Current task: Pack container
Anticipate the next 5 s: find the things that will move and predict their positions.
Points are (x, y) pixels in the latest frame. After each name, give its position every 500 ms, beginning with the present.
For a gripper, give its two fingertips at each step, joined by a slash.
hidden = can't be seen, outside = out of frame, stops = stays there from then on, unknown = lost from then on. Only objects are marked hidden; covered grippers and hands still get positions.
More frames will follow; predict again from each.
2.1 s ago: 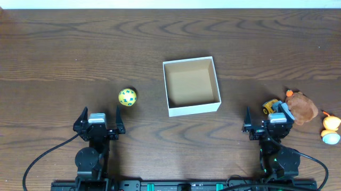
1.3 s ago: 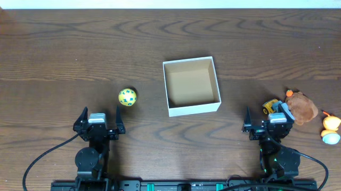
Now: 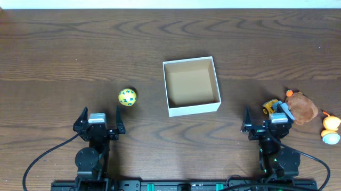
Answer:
robot's left gripper: (87, 108)/(117, 108) (91, 114)/(119, 113) (87, 113)/(118, 111) (89, 117)/(120, 115) (90, 117)/(120, 115) stops
robot's right gripper: (247, 108)/(277, 105) (242, 110)/(269, 108) (246, 111)/(274, 111) (246, 108)/(276, 106) (265, 90)/(294, 88) (271, 99)/(297, 96) (267, 106)/(293, 104) (271, 105)/(289, 105) (270, 106)/(289, 106) (273, 109)/(291, 109) (275, 110)/(289, 109)

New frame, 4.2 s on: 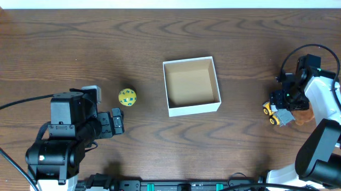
yellow and gray toy truck: (279, 112) (279, 112) (279, 112) (280, 112) (270, 97) (223, 68) (202, 83) stops
robot's right gripper: (271, 108)/(291, 107) (274, 109)/(290, 109) (275, 109)/(288, 109) (277, 108)/(287, 108) (275, 89)/(287, 90) (214, 63)/(227, 62) (197, 79)/(208, 79) (195, 78)/(213, 78) (193, 74)/(215, 72) (275, 57)/(310, 58) (295, 96)/(324, 101)

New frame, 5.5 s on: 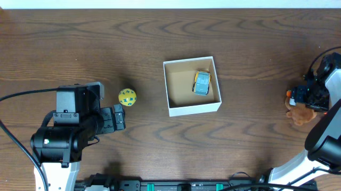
brown plush animal: (301, 107) (298, 105) (254, 66) (196, 73) (188, 76) (180, 79) stops
robot's right gripper: (292, 105)/(312, 110) (296, 103)/(299, 104) (249, 67)/(253, 68) (192, 74)/(196, 74) (182, 82)/(186, 83) (167, 77)/(192, 80) (187, 53)/(218, 53) (290, 76)/(311, 101) (333, 97)/outside (329, 100)/outside (321, 114)/(337, 133)

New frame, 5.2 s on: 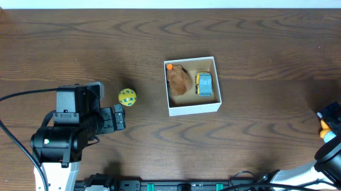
orange duck toy with blue cap: (329, 128) (327, 129) (312, 88) (224, 73) (212, 86) (207, 98) (210, 98) stops
robot's left gripper: (94, 116)/(124, 113) (94, 116)/(124, 113) (94, 116)/(124, 113) (94, 116)/(124, 113) (94, 116)/(124, 113) (94, 116)/(124, 113) (94, 116)/(124, 113) (95, 115)/(124, 111) (110, 97)/(135, 93) (112, 97)/(136, 93) (120, 97)/(128, 96)
robot's right gripper: (325, 118)/(333, 128) (326, 125)/(326, 125) (308, 84)/(308, 84) (225, 70)/(225, 70) (206, 87)/(206, 87) (195, 96)/(210, 92) (198, 77)/(218, 72) (255, 77)/(282, 88) (258, 93)/(283, 104) stops

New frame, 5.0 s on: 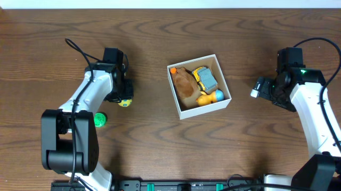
yellow and gray toy truck: (205, 79) (205, 79) (205, 79) (205, 79) (205, 79) (202, 81) (201, 82) stops
orange duck toy with blue cap: (210, 98) (210, 98) (210, 98) (210, 98) (209, 98) (204, 100) (202, 101) (199, 102) stops
yellow ball with blue marks: (124, 99) (126, 98) (136, 81) (129, 80) (107, 77) (106, 77) (112, 77) (117, 77) hidden hidden hidden
white cardboard box: (199, 86) (199, 86) (199, 86) (199, 86) (198, 87) (194, 88) (192, 88) (190, 88) stops
robot's left gripper: (120, 97)/(128, 96) (120, 99)/(127, 98) (132, 81)/(140, 82) (126, 79)/(134, 80) (102, 79)/(111, 78) (101, 79)/(109, 78) (101, 79)/(109, 78) (103, 79)/(112, 78) (146, 70)/(154, 72) (187, 90)/(193, 94) (181, 93)/(201, 106)
robot's right gripper: (257, 93)/(283, 104) (257, 92)/(283, 103) (265, 90)/(289, 104) (256, 87)/(280, 97) (237, 90)/(261, 96) (222, 97)/(244, 98) (217, 99)/(238, 98) (223, 98)/(246, 99) (269, 88)/(294, 101) (270, 91)/(296, 104) (268, 91)/(294, 104)

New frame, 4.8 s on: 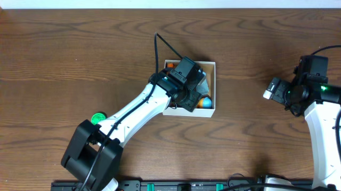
robot's left gripper: (185, 95)/(197, 103) (175, 91)/(196, 104) (115, 80)/(143, 82) (77, 107)/(101, 93) (89, 122)/(109, 108) (87, 129)/(107, 114) (87, 131)/(107, 116) (91, 129)/(112, 115) (91, 128)/(111, 115) (93, 127)/(109, 116) (96, 125)/(106, 117)

